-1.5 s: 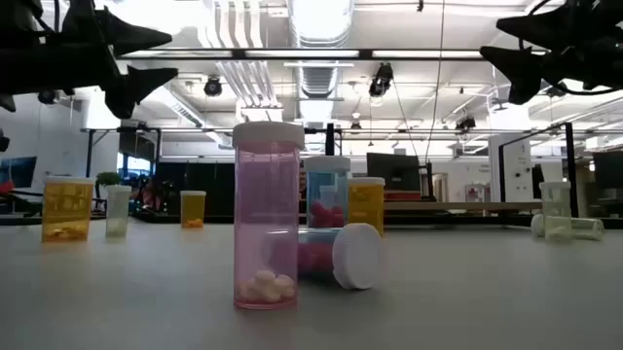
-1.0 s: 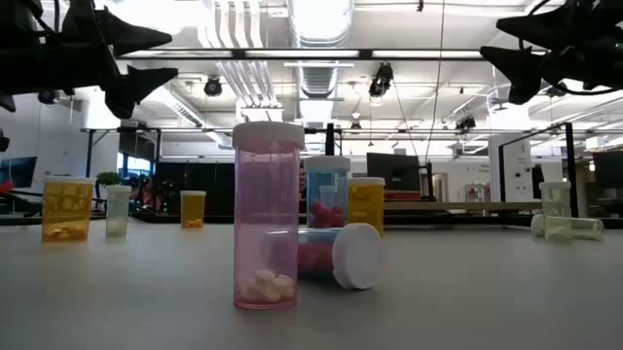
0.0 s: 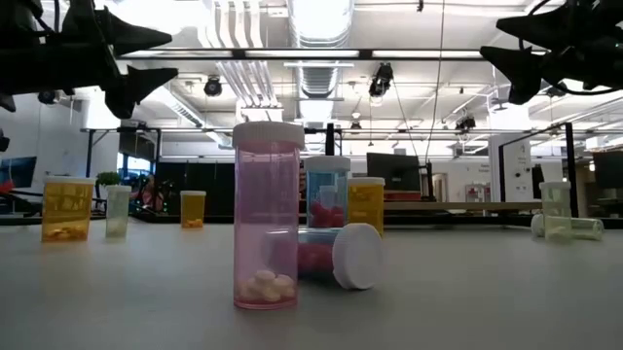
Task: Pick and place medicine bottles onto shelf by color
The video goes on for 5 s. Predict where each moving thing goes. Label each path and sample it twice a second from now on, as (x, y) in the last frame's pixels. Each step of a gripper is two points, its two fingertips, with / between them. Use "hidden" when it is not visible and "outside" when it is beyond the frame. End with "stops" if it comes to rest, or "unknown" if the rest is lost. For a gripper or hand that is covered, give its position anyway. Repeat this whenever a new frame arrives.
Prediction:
robot's right gripper: (482, 49)/(470, 71) (482, 49)/(470, 71) (482, 39)/(470, 66) (478, 44)/(471, 79) (478, 43)/(470, 78) outside/(478, 14) (466, 61)/(479, 75) (488, 121)/(507, 120) (529, 176)/(551, 176) (531, 200)/(555, 203) (548, 212)/(567, 214)

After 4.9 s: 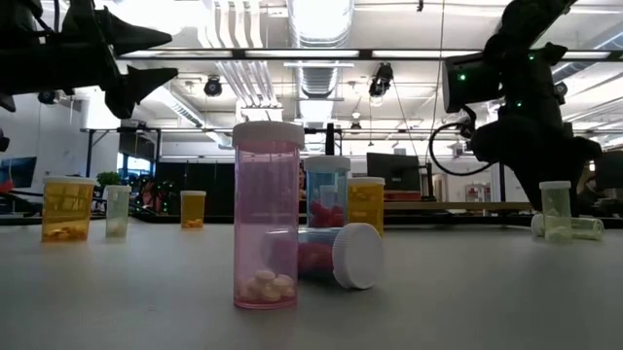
pale green pill bottle: (567, 227) (567, 227) (567, 227) (566, 227) (510, 189) (424, 138) (390, 115) (396, 138) (381, 169) (370, 178) (363, 185)
robot's right gripper: (544, 211)/(564, 213) (577, 224)/(595, 224) (573, 233)/(592, 233) (572, 233)/(582, 234) (507, 188)/(516, 192) (416, 143)/(425, 145) (376, 114)/(383, 116) (391, 144)/(397, 145) (376, 173)/(383, 173) (364, 183)/(371, 185) (357, 190)/(364, 190)

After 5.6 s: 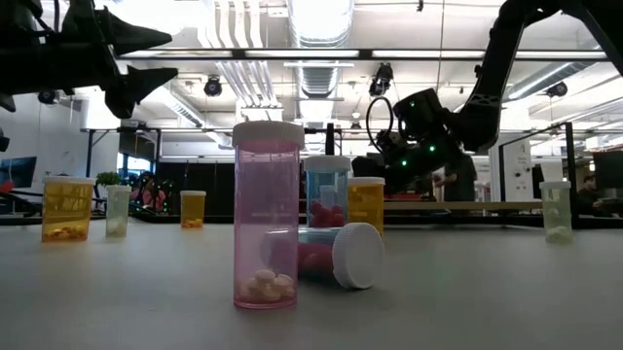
robot's right gripper: (363, 196)/(370, 196) (364, 197)/(370, 197) (359, 193)/(366, 194) (360, 199)/(368, 199) (360, 203)/(374, 204) (389, 182)/(402, 187) (392, 133)/(404, 147) (387, 123)/(401, 146) (364, 105)/(382, 130) (378, 139)/(408, 151) (372, 134)/(411, 149)

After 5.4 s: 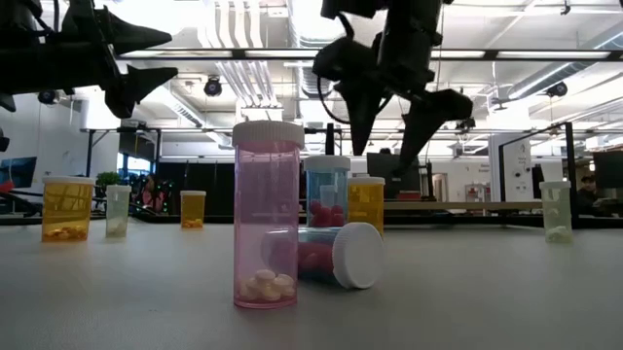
amber pill bottle: (366, 209) (366, 209) (366, 209) (368, 209) (370, 209) (370, 209) (369, 209) (374, 196) (390, 160) (403, 154) (403, 174)
robot's right gripper: (359, 157)/(401, 170) (348, 180)/(389, 191) (350, 204)/(386, 210) (350, 204)/(379, 208) (353, 191)/(382, 197) (350, 192)/(379, 198) (351, 192)/(379, 198) (351, 178)/(378, 185) (372, 139)/(400, 146) (392, 139)/(417, 142) (387, 166)/(410, 168)

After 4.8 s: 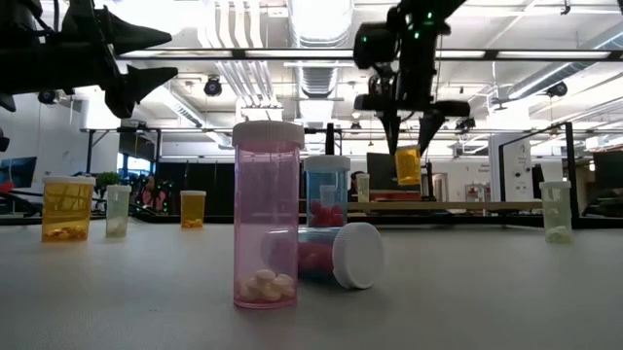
amber pill bottle: (408, 165) (397, 181) (395, 186) (397, 186) stops
robot's right gripper: (394, 157)/(417, 159) (384, 174)/(406, 177) (384, 179)/(405, 183) (386, 180)/(407, 183) (387, 181)/(412, 185) (383, 173)/(418, 177) (397, 141)/(435, 145) (394, 125)/(435, 132) (361, 141)/(405, 151) (316, 168)/(369, 177) (309, 200)/(360, 198)

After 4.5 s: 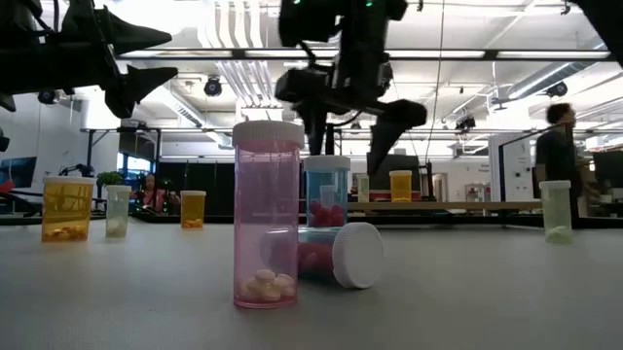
small pink pill bottle: (328, 209) (328, 209) (328, 209) (329, 208) (354, 166) (422, 142) (447, 162) (441, 179) (435, 188) stops
robot's right gripper: (316, 168)/(369, 177) (309, 200)/(360, 198) (317, 200)/(347, 199) (324, 201)/(340, 201) (347, 153)/(360, 153) (420, 138)/(432, 138) (440, 161)/(453, 161) (436, 179)/(447, 178) (428, 186)/(439, 185) (432, 186)/(442, 186) (434, 189)/(448, 188)

